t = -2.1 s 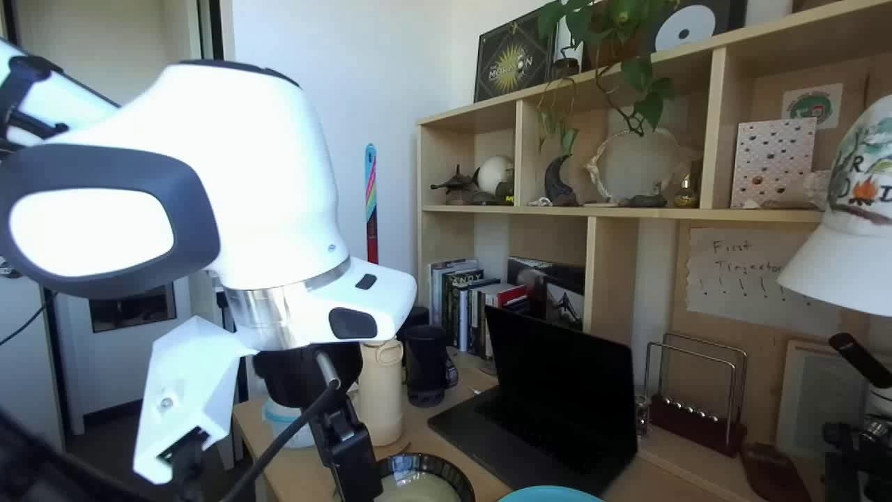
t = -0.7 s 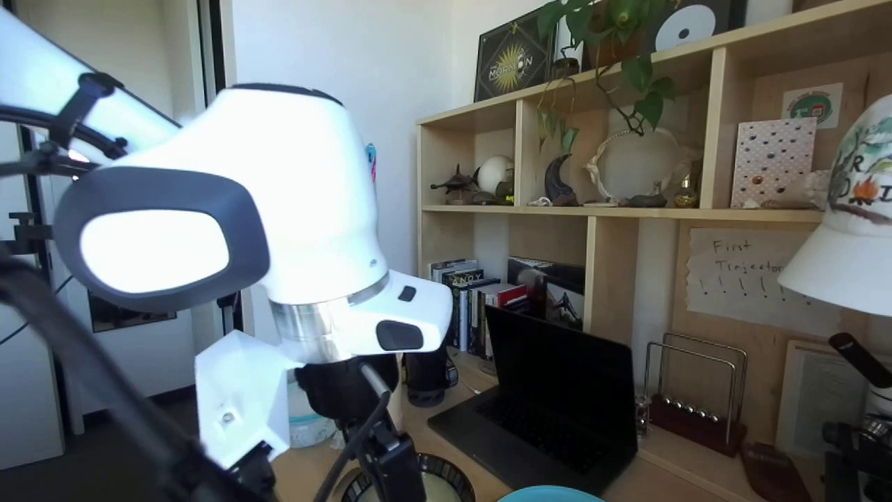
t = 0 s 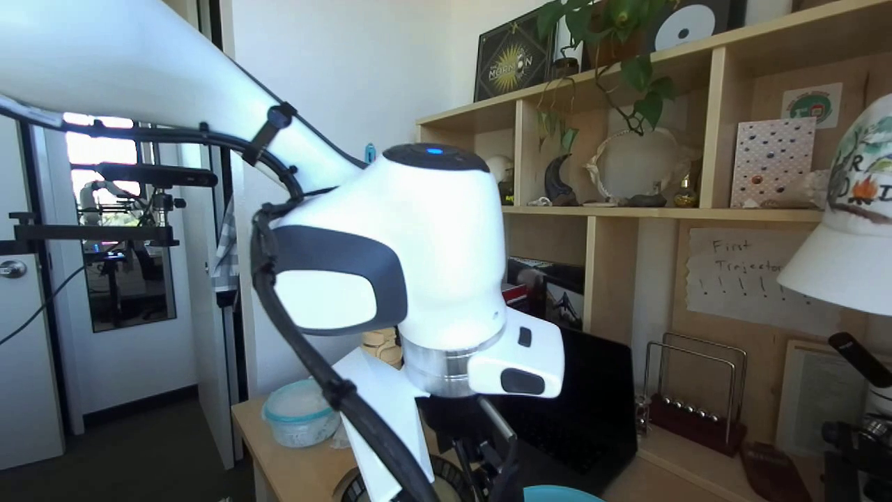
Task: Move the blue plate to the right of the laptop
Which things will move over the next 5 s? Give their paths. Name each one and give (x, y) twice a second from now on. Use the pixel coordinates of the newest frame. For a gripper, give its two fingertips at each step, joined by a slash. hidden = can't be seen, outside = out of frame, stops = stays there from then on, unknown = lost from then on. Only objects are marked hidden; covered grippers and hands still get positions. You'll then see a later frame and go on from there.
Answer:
blue plate: (560, 501) (560, 501) (560, 501) (560, 501) (555, 501) (550, 501) (549, 501) (573, 495) (596, 490) (627, 471) (660, 446)
gripper: outside/(447, 454) outside/(480, 482) outside outside outside outside outside outside outside outside (628, 491)/(629, 488)

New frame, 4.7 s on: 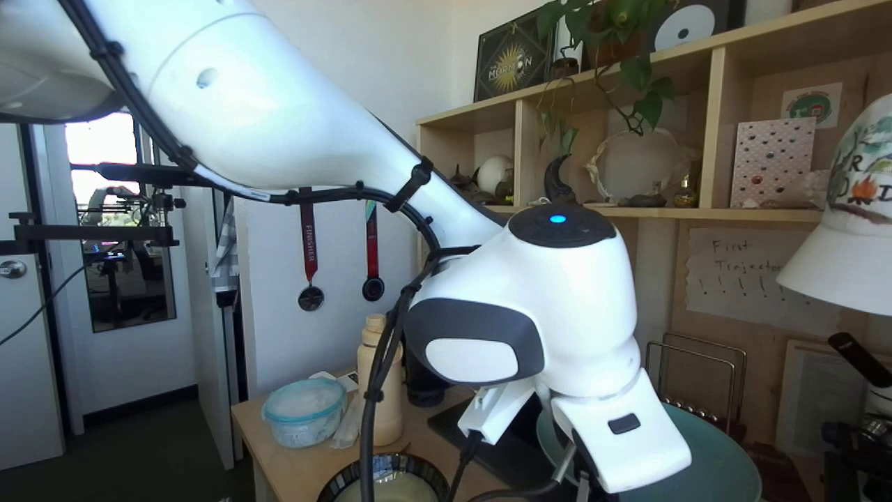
blue plate: (647, 455) (672, 438) (672, 466) (673, 491) (676, 500) (679, 501) (681, 501) (683, 501) (676, 501) (675, 501) hidden
gripper: outside (643, 484)/(643, 481) outside outside outside outside outside outside outside outside outside

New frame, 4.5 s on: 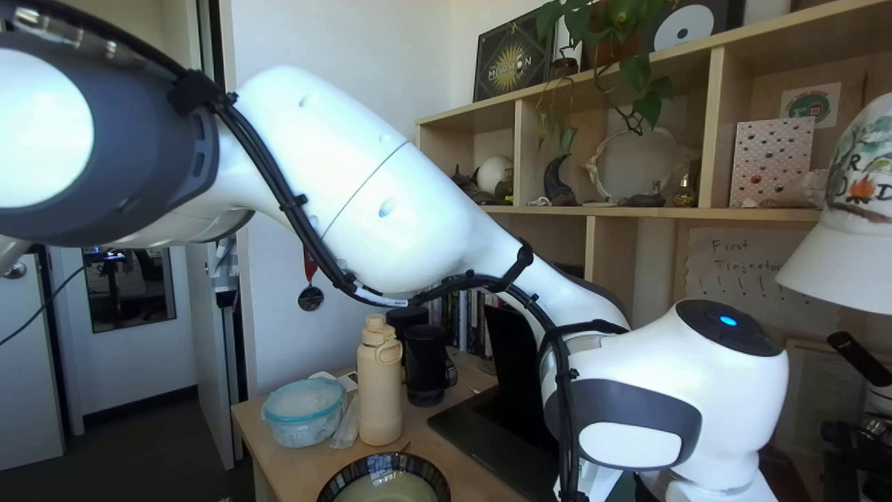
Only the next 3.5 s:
gripper: outside outside outside outside outside outside outside outside/(631, 489)

